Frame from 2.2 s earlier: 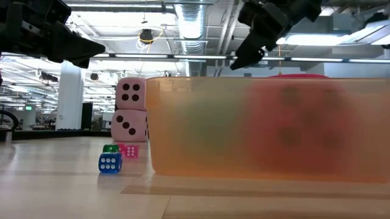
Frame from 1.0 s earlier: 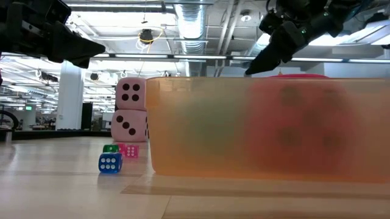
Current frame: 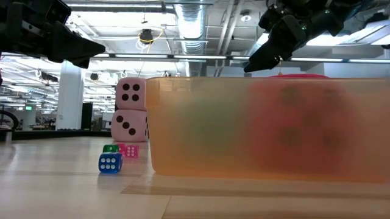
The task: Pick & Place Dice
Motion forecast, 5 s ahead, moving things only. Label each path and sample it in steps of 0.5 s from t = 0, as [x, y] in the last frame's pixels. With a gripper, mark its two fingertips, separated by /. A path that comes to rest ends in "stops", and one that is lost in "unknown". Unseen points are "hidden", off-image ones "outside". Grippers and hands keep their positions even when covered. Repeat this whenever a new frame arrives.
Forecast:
large red die: [301, 124] [301, 124] [301, 124] [301, 124] [301, 124] [301, 124] [301, 124] [302, 124] [303, 124] [308, 123] [309, 123]
robot's left gripper: [105, 50]/[105, 50] [105, 50]/[105, 50] [111, 28]/[111, 28] [135, 51]/[135, 51] [156, 66]/[156, 66] [156, 66]/[156, 66] [156, 69]/[156, 69] stops
robot's right gripper: [249, 61]/[244, 70] [248, 62]/[245, 70] [247, 64]/[246, 69] [247, 63]/[246, 68] [242, 46]/[241, 48] [236, 63]/[236, 63] [223, 90]/[223, 90] [213, 106]/[213, 106] [221, 110]/[221, 110] [227, 103]/[227, 103] [220, 106]/[220, 106]

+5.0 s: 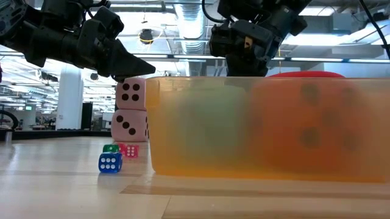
translucent orange container: [272, 129] [272, 129] [276, 128] [280, 128] [284, 127] stops
large red die: [309, 123] [309, 123] [315, 123] [321, 123] [327, 122] [327, 122] [327, 122] [328, 122] [331, 122] stops
robot's right gripper: [220, 106]/[220, 106] [222, 129]/[222, 129] [222, 118]/[222, 118] [219, 114]/[219, 114] [258, 98]/[258, 98] [290, 100]/[290, 100] [285, 90]/[285, 90] [290, 95]/[290, 95] [285, 110]/[285, 110] [237, 112]/[237, 112] [216, 122]/[216, 122]

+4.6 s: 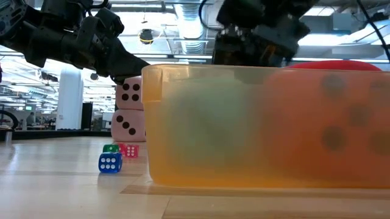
translucent orange container: [284, 127] [284, 127] [285, 127] [286, 127] [287, 126] [291, 126] [295, 126] [296, 126] [301, 126] stops
large teal die: [212, 123] [212, 123] [215, 121] [217, 120] [223, 119] [226, 119] [230, 119] [233, 117] [242, 115] stops
large red die: [331, 122] [331, 122] [338, 121] [340, 121] [342, 121] [346, 120] [350, 120] [351, 120] [357, 120] [356, 120] [351, 121]
robot's right gripper: [234, 122]/[234, 122] [217, 119]/[217, 119] [223, 104]/[223, 104] [212, 105]/[212, 105] [228, 91]/[228, 91] [213, 105]/[213, 105] [219, 128]/[219, 128] [224, 114]/[224, 114] [232, 106]/[232, 106] [244, 98]/[244, 98] [239, 117]/[239, 117]

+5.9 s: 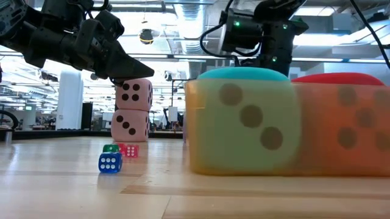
robot's left gripper: [154, 73]/[154, 73] [154, 73]/[154, 73] [154, 73]/[154, 73] [154, 73]/[154, 73] [153, 77]/[153, 77] [153, 76]/[153, 76] [158, 68]/[158, 68] [162, 63]/[162, 63] stops
robot's right gripper: [262, 134]/[262, 134] [266, 134]/[266, 134] [270, 132]/[270, 132] [246, 77]/[246, 77] [249, 59]/[249, 59] [256, 53]/[256, 53] [270, 56]/[270, 56] [277, 40]/[277, 40] [282, 51]/[282, 51] [283, 55]/[283, 55] [287, 58]/[287, 58]

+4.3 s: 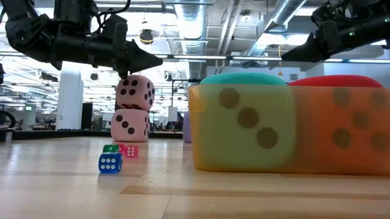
robot's left gripper: [162, 61]/[162, 61] [162, 61]/[162, 61] [162, 61]/[162, 61] [162, 58]/[163, 54] [161, 59]/[165, 49] [161, 60]/[165, 47] [161, 59]/[165, 47] [162, 40]/[166, 26] [164, 37]/[165, 33] [144, 54]/[148, 51] [148, 42]/[159, 36]
robot's right gripper: [281, 57]/[281, 57] [286, 60]/[286, 60] [288, 63]/[288, 63] stops

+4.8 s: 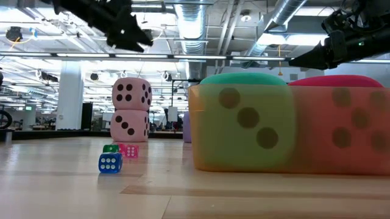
robot's left gripper: [144, 50]/[152, 44] [149, 47]/[162, 42] [152, 42]/[168, 34] [141, 45]/[161, 37] [139, 65]/[160, 62] [130, 70]/[152, 66] [121, 78]/[144, 76] [124, 80]/[147, 78] [124, 80]/[147, 77] [126, 80]/[149, 76] [127, 86]/[150, 83]

